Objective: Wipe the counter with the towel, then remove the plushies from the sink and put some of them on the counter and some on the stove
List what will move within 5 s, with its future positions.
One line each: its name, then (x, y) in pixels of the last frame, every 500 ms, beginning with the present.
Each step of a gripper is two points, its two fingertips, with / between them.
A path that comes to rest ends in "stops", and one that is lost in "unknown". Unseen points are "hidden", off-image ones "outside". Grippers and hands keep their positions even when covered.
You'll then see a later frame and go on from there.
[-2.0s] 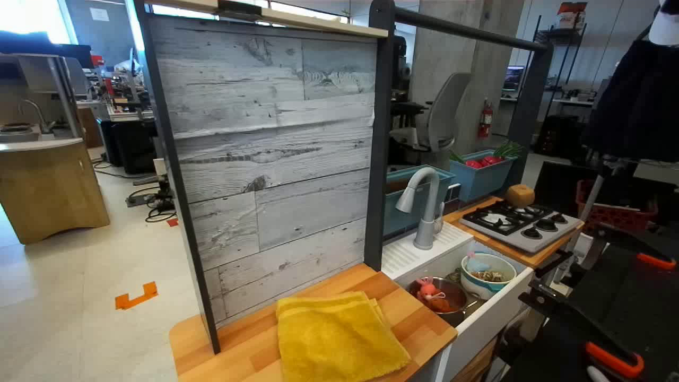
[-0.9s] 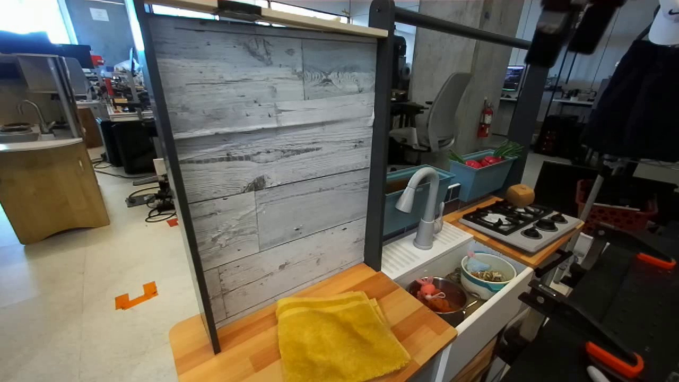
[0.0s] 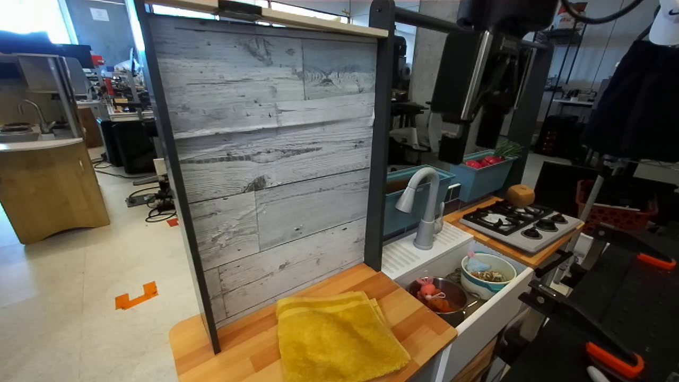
yellow towel: (338, 338) (338, 338) (338, 338) (338, 338) (338, 338) (339, 338) (330, 337) (312, 353) (315, 346) (343, 321) (318, 357)
gripper: (487, 147)/(453, 161) (484, 148)/(450, 163) (406, 205)/(367, 224) (387, 294)/(344, 319) (377, 287)/(333, 309) (359, 308)/(316, 327) (357, 322)/(315, 342) (330, 350)/(283, 381) (343, 326)/(299, 350) (375, 297)/(337, 313) (315, 372)/outside

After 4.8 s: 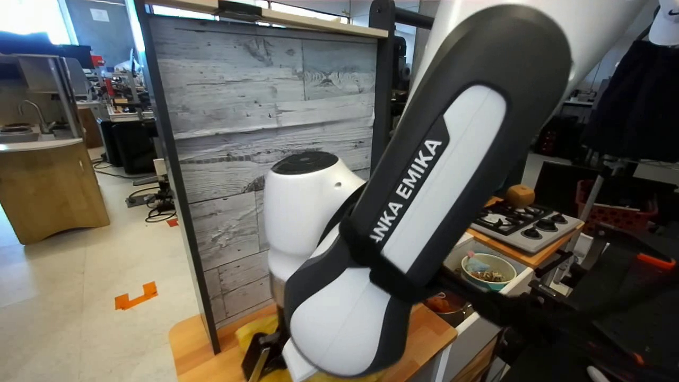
yellow towel: (303, 362) (340, 349) (381, 327) hidden (380, 341) (370, 344) (297, 365) (326, 322) (309, 339) (327, 330) (351, 318)
gripper: (333, 343)/(287, 371) (347, 343)/(301, 377) (403, 298)/(368, 323) (336, 380)/outside (373, 345)/(329, 375) (411, 308)/(371, 326) (317, 371)/outside (353, 311)/(310, 321) (342, 319)/(299, 334) (323, 348)/(273, 374) (391, 290)/(353, 301)

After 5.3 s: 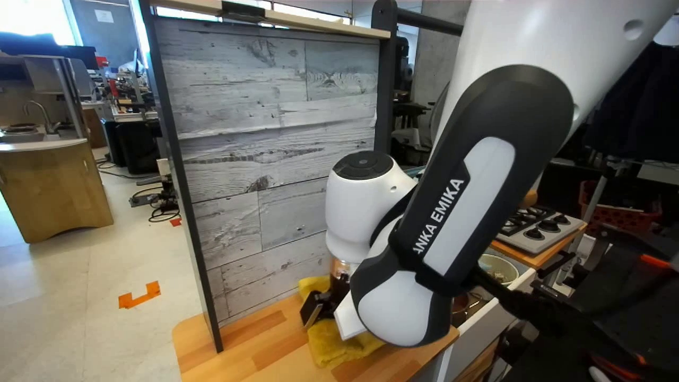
yellow towel: (350, 323) (283, 372) (384, 308) (354, 344) (271, 379) (344, 338) (343, 352) stops
gripper: (372, 305)/(332, 322) (328, 368)/outside (404, 296)/(366, 311) (384, 324)/(343, 347) outside (365, 319)/(322, 336) (370, 305)/(318, 330) (446, 216)/(401, 233) (453, 219)/(408, 238) (477, 204)/(453, 231) (486, 225)/(455, 239)

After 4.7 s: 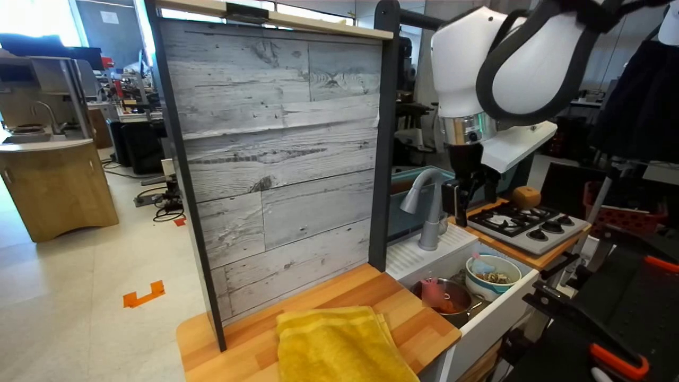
gripper: (489, 202)/(463, 224) (483, 229)/(452, 244) (476, 246)/(444, 262) (461, 285)/(436, 297) (448, 293)/(440, 297) (442, 299)/(441, 299) (443, 288)/(443, 288) (438, 262)/(432, 265) (465, 263)/(441, 272) (459, 283)/(429, 297) (441, 284)/(413, 296)

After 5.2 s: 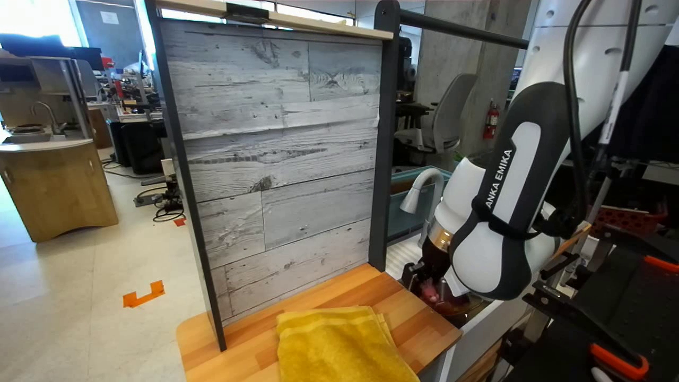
pink bunny plushie: (430, 292) (433, 294) (424, 289) (388, 277) (339, 267) (337, 278) (335, 285) stops
gripper: (432, 282)/(411, 291) (434, 291)/(430, 292) (435, 287)/(433, 288) (401, 275)/(398, 276) (342, 239)/(335, 240) (408, 215)/(382, 220) (485, 207)/(453, 220) (505, 264)/(480, 285) (484, 283)/(465, 304) (464, 287)/(453, 297) (456, 288)/(433, 304)

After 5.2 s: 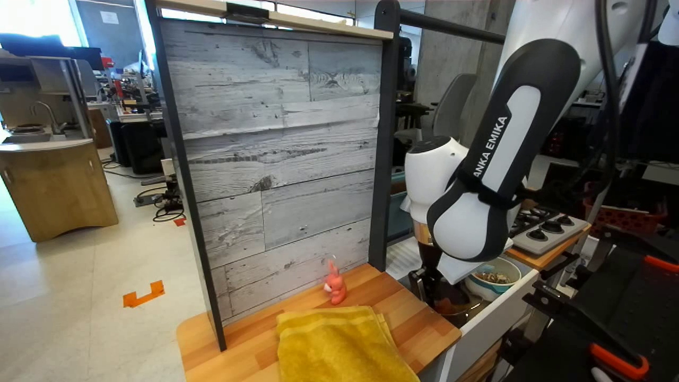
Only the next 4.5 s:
pink bunny plushie: (335, 285) (335, 285) (335, 285) (335, 285) (335, 285) (330, 285) (321, 285) stops
brown plushie: (446, 308) (445, 308) (443, 309) (414, 288) (361, 266) (318, 276) (301, 300) stops
gripper: (456, 287)/(432, 303) (453, 296)/(440, 303) (448, 302)/(447, 302) (419, 278)/(417, 278) (358, 242)/(356, 242) (352, 241)/(333, 240) (454, 195)/(419, 196) (495, 182)/(460, 188) (504, 210)/(471, 217) (491, 223)/(461, 232)

